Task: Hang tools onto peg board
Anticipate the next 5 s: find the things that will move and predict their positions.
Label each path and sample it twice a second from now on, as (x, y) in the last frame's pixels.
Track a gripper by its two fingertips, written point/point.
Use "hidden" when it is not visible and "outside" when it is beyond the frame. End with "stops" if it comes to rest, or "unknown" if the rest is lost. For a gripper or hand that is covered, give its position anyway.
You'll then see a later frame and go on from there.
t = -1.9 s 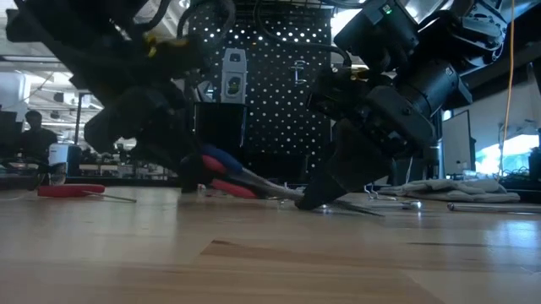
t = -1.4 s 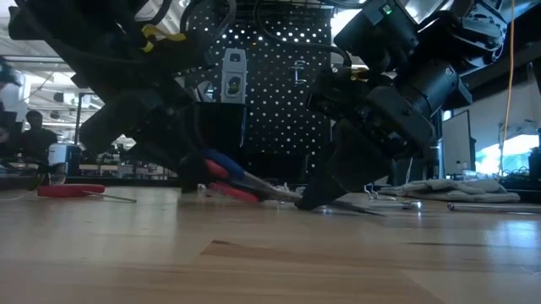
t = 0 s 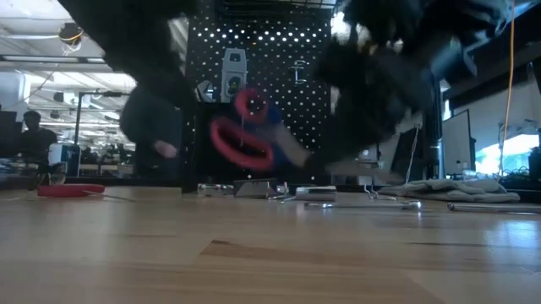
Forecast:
red and blue scissors: (283, 147) (278, 64) (267, 17) (258, 19) (257, 22) (245, 21) (189, 9) (180, 34) (199, 57) (212, 85) (218, 107)
robot's left gripper: (198, 110)/(196, 106) (184, 63)/(181, 38) (222, 8)/outside outside outside outside outside outside (201, 26)/(202, 25) (215, 59)/(216, 58) (226, 85)/(227, 85)
robot's right gripper: (305, 165)/(304, 166) (285, 47)/(284, 52) (257, 12)/(257, 18) (253, 22)/(252, 28) (253, 20)/(252, 26) (261, 7)/(257, 27) (313, 4)/(305, 25) (306, 27)/(299, 46) (302, 38)/(296, 57) stops

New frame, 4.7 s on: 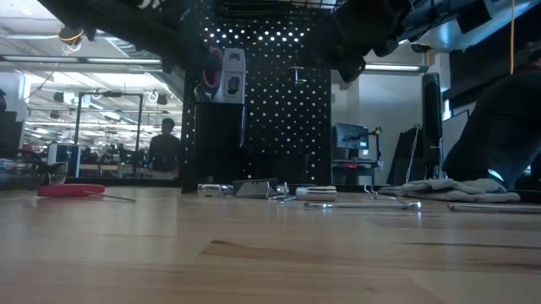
red and blue scissors: (216, 98) (220, 112) (223, 119) (225, 120) (225, 120) (225, 120) (225, 120) (225, 120) (225, 120) hidden hidden
silver combination wrench: (363, 205) (363, 205) (363, 205) (363, 205) (363, 205) (363, 205) (363, 205) (360, 205) (357, 205) (331, 206) (319, 206)
robot's left gripper: (224, 68)/(225, 67) (224, 88)/(227, 87) (189, 67)/(193, 62) (120, 127)/(120, 119) (89, 175)/(94, 177) (173, 157)/(177, 153) (202, 134)/(205, 124) (201, 133)/(205, 124) (208, 154)/(213, 147) (243, 194)/(248, 193) (261, 202)/(265, 208)
robot's right gripper: (302, 38)/(296, 57) (303, 41)/(297, 59) (307, 49)/(301, 67) (307, 50)/(301, 67) (316, 67)/(308, 81) (323, 110)/(323, 114) (394, 191)/(382, 187) (398, 211)/(389, 209) (382, 227)/(381, 226) (349, 209)/(348, 209) (332, 186)/(330, 187)

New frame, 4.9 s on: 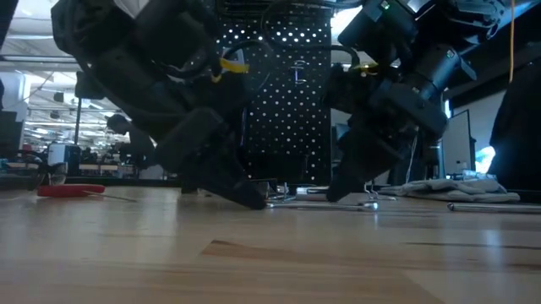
silver combination wrench: (319, 206) (319, 206) (306, 203) (302, 205) (299, 205) (297, 202) (294, 200) (289, 153) (282, 75) (275, 2) (281, 15)
robot's left gripper: (259, 203)/(262, 210) (261, 203)/(265, 208) (262, 203)/(266, 208) (262, 207)/(267, 211) (262, 220)/(265, 225) (266, 217)/(269, 221) (266, 218)/(268, 221) (267, 208)/(268, 209) (266, 103)/(267, 99) (282, 4)/outside outside
robot's right gripper: (330, 194)/(329, 195) (373, 167)/(368, 169) (359, 197)/(357, 199) (358, 198)/(352, 200) (344, 172)/(340, 174) (356, 209)/(355, 209) (358, 219)/(357, 219) (357, 205)/(355, 204) (383, 116)/(373, 125) outside outside

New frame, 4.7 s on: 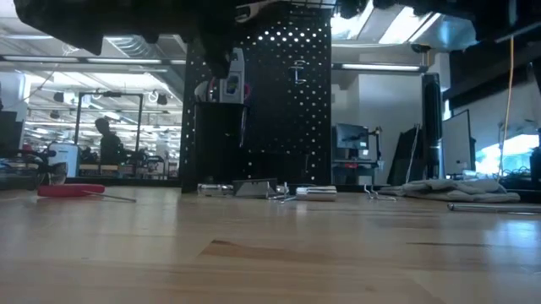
silver combination wrench: (275, 3) (286, 23) (297, 44) (308, 65) (308, 68) (310, 63) (305, 41) (287, 12) (283, 10) (283, 19) (283, 28)
robot's left gripper: (284, 6)/outside outside (278, 54)/(276, 27) (264, 50)/(264, 27) (299, 96)/(304, 78) (304, 91)/(305, 88) (299, 50)/(299, 50) (286, 11)/(286, 11) (286, 10)/(286, 10) (287, 23)/(287, 15) (264, 7)/outside
robot's right gripper: outside outside outside (311, 52)/(311, 53) (310, 56)/(310, 58) (311, 57)/(310, 59) (325, 40)/(321, 49) outside/(281, 5) outside outside (281, 10)/(281, 10)

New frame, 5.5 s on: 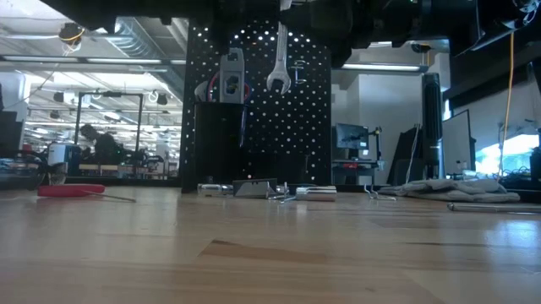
silver combination wrench: (283, 37) (283, 38) (239, 17) (202, 25) (206, 60) (211, 92) (211, 116) (211, 125) stops
robot's left gripper: (284, 1)/outside outside outside outside (212, 25)/(213, 24) (225, 62)/(225, 61) (221, 76)/(224, 73) (200, 42)/(200, 33) (185, 75)/(179, 60) (188, 137)/(183, 125) (194, 146)/(193, 135)
robot's right gripper: (281, 15)/(281, 16) (281, 15)/(281, 16) (283, 15)/(283, 25) (291, 15)/(289, 31) (291, 14)/(289, 30) (292, 22)/(290, 37) (292, 20)/(290, 35) (292, 20)/(290, 35) (292, 39)/(291, 58) (343, 112)/(332, 121) (339, 155)/(333, 155)

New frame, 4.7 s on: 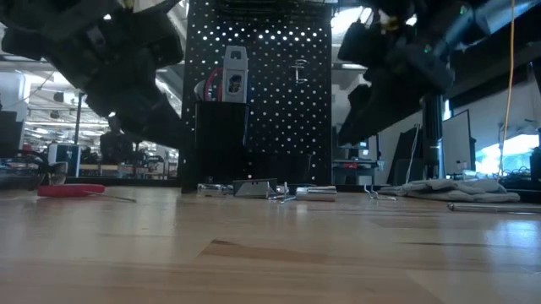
chrome socket: (316, 193) (316, 193) (311, 194) (308, 186) (309, 172) (312, 160) (302, 148) (296, 127) (292, 117) (294, 121) (296, 126)
small metal pin: (288, 199) (288, 199) (276, 200) (267, 200) stops
robot's left gripper: (191, 147)/(186, 136) (201, 141)/(199, 131) (203, 141)/(202, 131) (207, 135)/(206, 124) (207, 135)/(206, 124) (205, 140)/(210, 119) (241, 129)/(252, 93) (255, 123)/(266, 83) (279, 129)/(292, 91) (240, 193)/(257, 171) (229, 203)/(244, 184)
robot's right gripper: (348, 138)/(338, 141) (325, 158)/(323, 159) (323, 199)/(322, 195) (322, 197)/(322, 195) (327, 171)/(325, 171) (325, 155)/(323, 156) (320, 147)/(318, 149) (319, 129)/(315, 131) (314, 116)/(310, 118) (306, 110)/(309, 110) (299, 127)/(304, 129)

